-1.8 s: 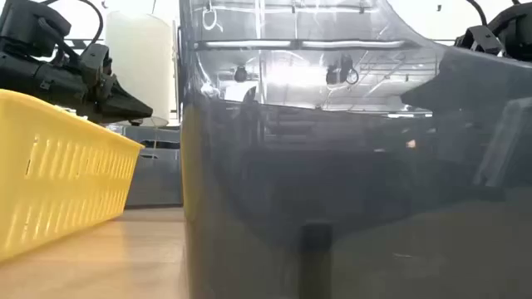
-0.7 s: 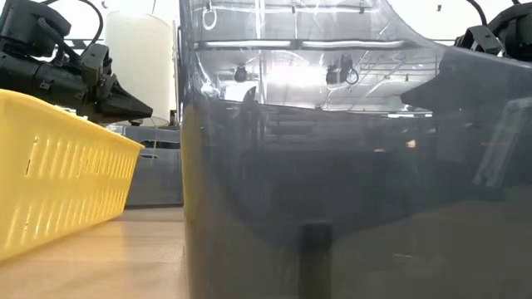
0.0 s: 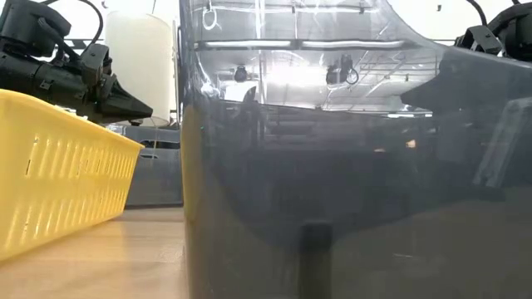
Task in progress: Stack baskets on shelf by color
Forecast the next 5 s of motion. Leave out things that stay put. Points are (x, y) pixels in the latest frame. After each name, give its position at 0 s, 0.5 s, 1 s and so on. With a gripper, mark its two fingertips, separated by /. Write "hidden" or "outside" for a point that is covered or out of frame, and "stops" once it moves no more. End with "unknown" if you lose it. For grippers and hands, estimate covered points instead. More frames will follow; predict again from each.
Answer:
robot's right gripper: (400, 99)/(400, 100) (400, 99)/(400, 100) (400, 99)/(400, 100) (398, 49)/(398, 51) (403, 33)/(403, 35) (390, 35)/(389, 37) (363, 52)/(363, 54) (343, 11)/(343, 12) outside outside (381, 105)/(381, 105)

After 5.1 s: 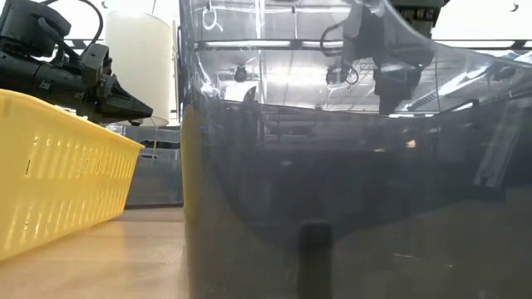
dark gray plastic basket: (341, 189) (341, 189) (341, 189) (341, 189) (343, 183) (346, 172) (353, 134) (407, 113) (448, 126) (456, 168) (457, 180)
robot's right gripper: (384, 115)/(384, 115) (372, 129)/(372, 136) (367, 145)/(365, 150) (374, 170)/(372, 172) (384, 189)/(381, 189) (389, 183)/(389, 183) (363, 118)/(363, 118) (376, 81)/(376, 81) (444, 95)/(445, 95) (462, 131)/(463, 131) (447, 154)/(451, 154)

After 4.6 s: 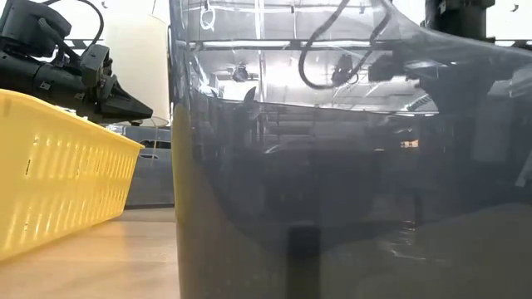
translucent gray bin: (374, 155) (374, 155) (374, 155) (374, 155) (374, 155) (374, 155) (376, 155) (382, 153) stops
dark gray plastic basket: (457, 176) (457, 181) (457, 186) stops
dark gray plastic basket: (316, 196) (316, 196) (316, 196) (316, 196) (316, 196) (316, 196) (317, 195) (327, 169) (356, 119) (403, 73) (443, 78)
robot's right gripper: (458, 140)/(459, 140) (444, 154)/(451, 154) (420, 146)/(440, 145) (352, 126)/(373, 134) (339, 150)/(363, 159) (338, 200)/(367, 208) (345, 209)/(361, 213) (362, 202)/(362, 202) (365, 132)/(365, 132) (416, 80)/(416, 80) (489, 94)/(489, 95)

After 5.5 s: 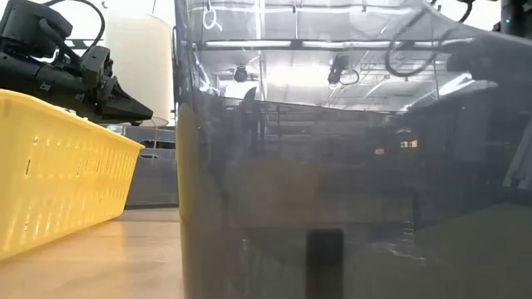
dark gray plastic basket: (457, 189) (457, 189) (457, 189) (443, 189) (428, 189) stops
dark gray plastic basket: (465, 126) (474, 151) (465, 168) (447, 172) (428, 177) stops
robot's left gripper: (152, 117)/(153, 115) (152, 117)/(153, 115) (152, 117)/(153, 115) (152, 117)/(153, 115) (152, 117)/(153, 115) (152, 117)/(153, 115) (152, 116)/(153, 114) (152, 116)/(153, 114) (156, 100)/(157, 96) (149, 10)/(149, 10) outside
robot's right gripper: outside outside (527, 152)/outside (429, 172)/(458, 181) (421, 140)/(445, 147) (367, 102)/(385, 115) (278, 88)/(289, 107) (235, 40)/(244, 61) (252, 6)/(259, 29) (281, 20)/(288, 38) (310, 16)/(315, 29)

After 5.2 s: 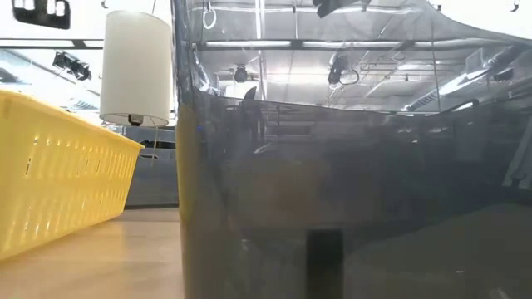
yellow plastic basket: hidden hidden hidden hidden hidden hidden (14, 23) (25, 82) (30, 151) stops
robot's left gripper: outside outside outside outside outside outside outside (60, 133)/(60, 133) (60, 138)/(40, 128) (186, 86)/(190, 68) (286, 113)/(298, 102)
robot's right gripper: (316, 5)/(321, 17) (315, 3)/(320, 14) outside/(317, 6) outside/(314, 13) outside/(316, 12) outside/(316, 11) outside/(311, 6) outside/(309, 2) outside/(310, 1) outside/(310, 1) outside

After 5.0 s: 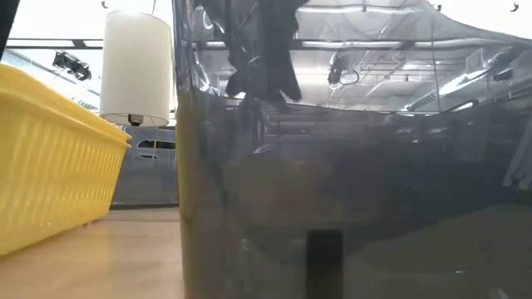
yellow plastic basket: (30, 173) (30, 173) (30, 173) (30, 173) (30, 173) (30, 167) (29, 150) (30, 177) (30, 177) (35, 155) (62, 43)
yellow plastic basket: (30, 153) (30, 153) (30, 153) (30, 153) (30, 153) (30, 148) (31, 133) (30, 162) (30, 162) (35, 140) (62, 29)
yellow plastic basket: (293, 193) (293, 193) (290, 186) (243, 146) (134, 70) (59, 57) (36, 91) (30, 142) (30, 144) (35, 122) (62, 15)
robot's left gripper: (286, 113)/(298, 102) (282, 175)/(300, 171) (283, 192)/(289, 192) (284, 62)/(284, 61) outside outside outside outside outside outside outside

